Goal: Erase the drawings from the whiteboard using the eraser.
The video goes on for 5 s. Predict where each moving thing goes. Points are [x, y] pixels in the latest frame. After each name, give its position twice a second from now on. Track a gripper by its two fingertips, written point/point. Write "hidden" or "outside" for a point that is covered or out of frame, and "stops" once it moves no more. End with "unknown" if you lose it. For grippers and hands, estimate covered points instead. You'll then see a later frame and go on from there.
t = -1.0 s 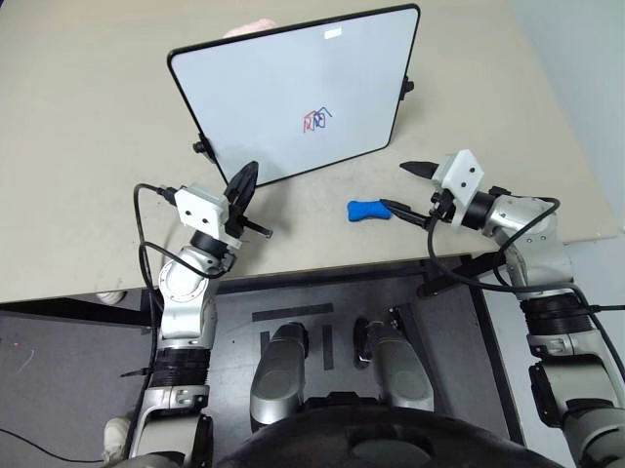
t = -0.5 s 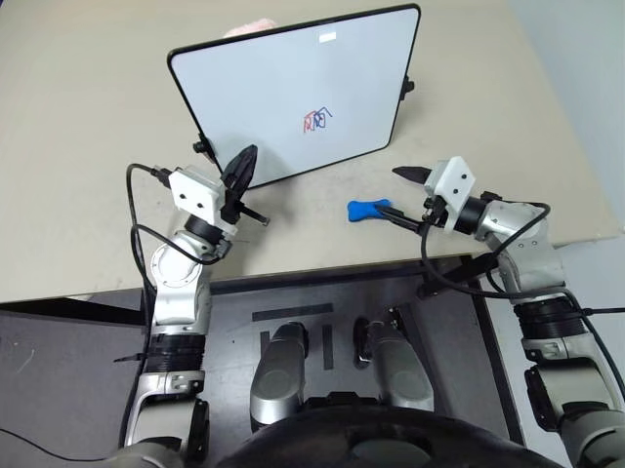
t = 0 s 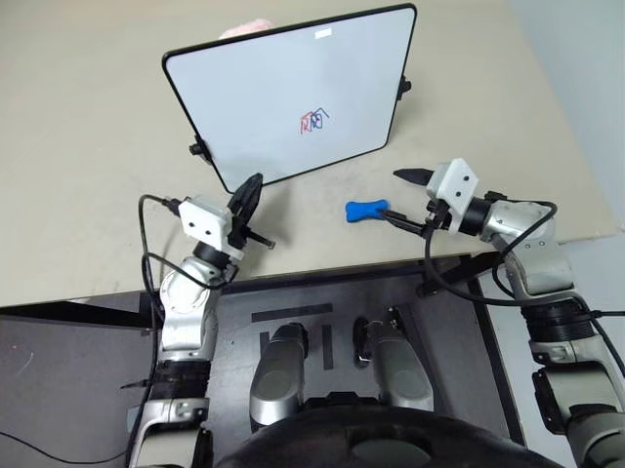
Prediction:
blue bone-shaped eraser: [369, 211] [369, 211] [369, 211] [369, 211] [369, 213] [349, 162] [331, 123] [319, 136] [310, 135] [298, 132] [295, 128]
left gripper: [259, 174]/[262, 175] [257, 184]/[261, 186] [266, 183]/[270, 185] [267, 182]/[271, 184] [267, 180]/[270, 182] [268, 180]/[272, 182] [272, 175]/[276, 178] stops
right gripper: [393, 173]/[377, 210] [375, 197]/[362, 234] [372, 203]/[361, 239] [370, 206]/[363, 233] [368, 214]/[368, 218] [352, 166]/[351, 170] [332, 127]/[331, 132] [320, 139]/[319, 144] [310, 138]/[309, 143] [299, 136]/[297, 141] [296, 133]/[294, 138]

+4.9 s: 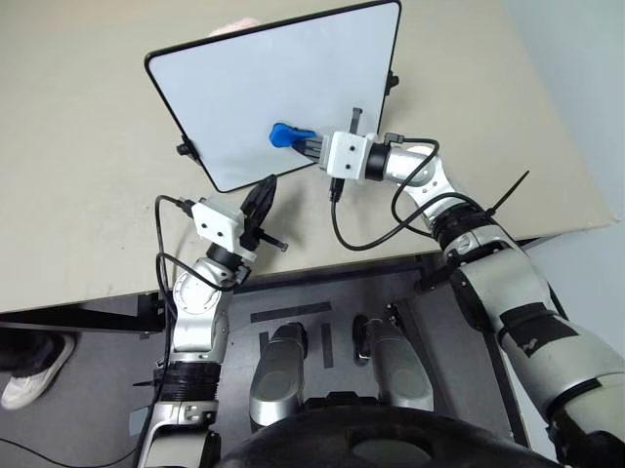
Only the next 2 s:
blue bone-shaped eraser: [293, 137] [304, 95] [295, 139] [317, 163] [362, 196]
right gripper: [294, 141]/[292, 146] [305, 100]/[303, 105] [295, 143]/[293, 148] [318, 166]/[317, 171] [363, 198]/[362, 203]

